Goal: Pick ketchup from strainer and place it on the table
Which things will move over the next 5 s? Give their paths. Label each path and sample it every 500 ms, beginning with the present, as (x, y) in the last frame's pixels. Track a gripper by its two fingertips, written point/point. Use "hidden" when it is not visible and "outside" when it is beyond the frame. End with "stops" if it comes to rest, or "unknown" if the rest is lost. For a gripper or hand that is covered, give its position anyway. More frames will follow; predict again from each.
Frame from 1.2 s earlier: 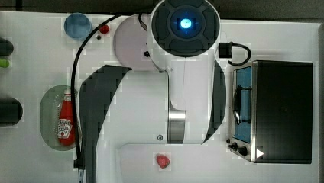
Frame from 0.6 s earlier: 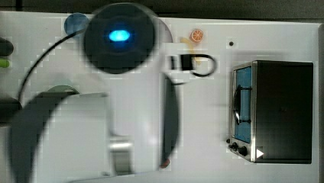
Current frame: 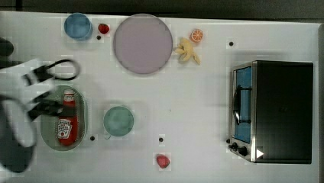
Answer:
red ketchup bottle: (68, 119) (68, 119) (68, 119) (68, 119) (67, 119) (63, 116) (54, 113) (46, 93) (97, 64) (152, 47) hidden
gripper: (69, 110)/(36, 103) (35, 134)/(3, 134) (59, 131)/(34, 131) (70, 135)/(47, 134) (75, 132)/(53, 129) (71, 130)/(56, 128) (69, 132)/(52, 130) (40, 114)/(19, 110) (91, 78)/(70, 72) (185, 71)/(168, 63) (216, 102)/(201, 92)

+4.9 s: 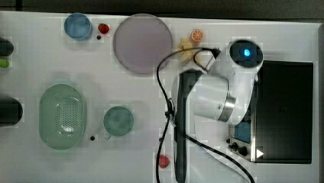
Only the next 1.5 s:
gripper: (217, 96)/(202, 87) (193, 109)/(179, 102) (175, 105)/(155, 98) (189, 82)/(165, 72)

